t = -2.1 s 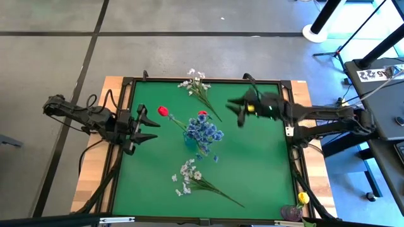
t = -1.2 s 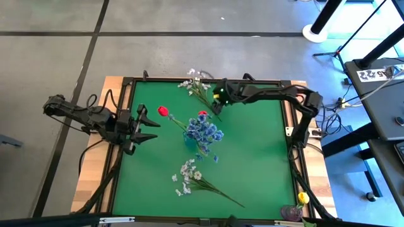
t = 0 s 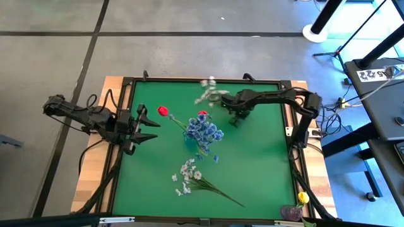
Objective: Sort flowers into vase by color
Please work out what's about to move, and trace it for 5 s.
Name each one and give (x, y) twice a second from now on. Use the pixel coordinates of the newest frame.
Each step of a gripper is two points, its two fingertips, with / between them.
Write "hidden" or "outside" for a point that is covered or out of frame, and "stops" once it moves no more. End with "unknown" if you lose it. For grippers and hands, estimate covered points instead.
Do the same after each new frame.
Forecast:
white flower bunch: (220, 98) (233, 105) (238, 107) (238, 108) (237, 102) (247, 118) (273, 157) (308, 172) (321, 181) (329, 197) (336, 202)
robot's right gripper: (243, 115)/(243, 114) (260, 125)/(263, 119) (239, 114)/(243, 107) (241, 115)/(242, 112) (237, 106)/(237, 106) (247, 125)/(246, 124) (268, 176)/(268, 175) (305, 192)/(305, 192) (327, 195)/(326, 195) (325, 209)/(324, 209) (325, 212)/(324, 211)

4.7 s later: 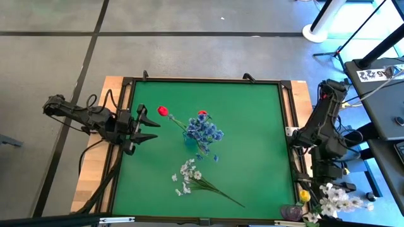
white flower bunch: (335, 204) (337, 201) (339, 198) (330, 207) (325, 203) (316, 198) (314, 197) (315, 195) stops
robot's right gripper: (328, 211)/(327, 211) (325, 212)/(324, 212) (334, 208)/(333, 208) (326, 210)/(325, 210) (319, 213)/(315, 212) (317, 207)/(307, 204) (305, 188)/(298, 183) (292, 161)/(288, 154) (276, 143)/(275, 135) (240, 156)/(239, 149) (217, 174)/(217, 167)

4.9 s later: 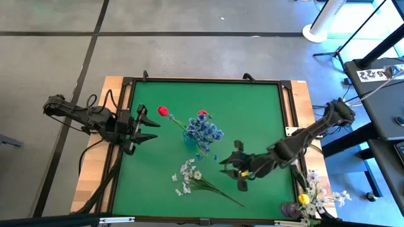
white flower bunch: (317, 195) (318, 195) (318, 196) (318, 196) (319, 196) (320, 197) (320, 198) (321, 199) (321, 199) (321, 202) (322, 203)
white flower bunch: (199, 182) (200, 182) (203, 181) (212, 178) (221, 175) (221, 178) (218, 181) (230, 183) (265, 152) (298, 156) (320, 177)
robot's right gripper: (220, 171)/(220, 164) (210, 184)/(210, 174) (213, 190)/(212, 182) (231, 178)/(230, 174) (231, 179)/(229, 169) (232, 181)/(230, 170) (227, 178)/(227, 177) (231, 195)/(230, 194) (262, 162)/(262, 162) (291, 169)/(291, 169) (314, 189)/(313, 189)

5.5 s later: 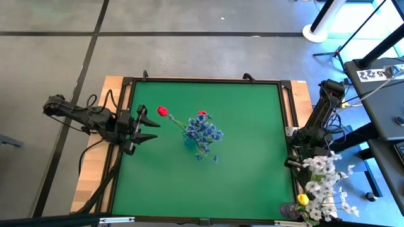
white flower bunch: (322, 203) (322, 203) (322, 204) (323, 206) (321, 209) (312, 207) (302, 204) (302, 202) (307, 201) (304, 198) (305, 192)
white flower bunch: (322, 176) (322, 178) (322, 180) (321, 184) (323, 197) (314, 197) (302, 195) (302, 192) (307, 188) (305, 185) (306, 180)
purple glass vase: (291, 210) (291, 210) (291, 210) (291, 210) (290, 205) (281, 199) (275, 196) (276, 197) (279, 199) stops
robot's right gripper: (313, 189)/(312, 189) (316, 185)/(315, 185) (313, 194)/(313, 194) (311, 197)/(310, 197) (313, 208)/(312, 208) (294, 203)/(293, 202) (288, 201)/(287, 200) (291, 201)/(284, 196) (294, 199)/(283, 193) (293, 197)/(282, 190) (291, 189)/(281, 182)

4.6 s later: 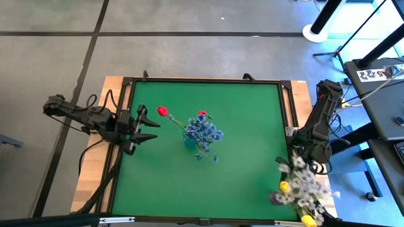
robot's left gripper: (160, 127)/(157, 136) (160, 127)/(157, 136) (160, 127)/(157, 136) (160, 127)/(157, 136) (160, 127)/(157, 136) (160, 127)/(157, 136) (160, 127)/(157, 136) (159, 144)/(154, 152) (158, 127)/(156, 135) stops
robot's right gripper: (290, 195)/(280, 187) (292, 188)/(282, 181) (291, 180)/(283, 173) (273, 161)/(273, 161) (255, 140)/(255, 140) (261, 121)/(261, 121) (257, 126)/(257, 126) (254, 124)/(254, 124) stops

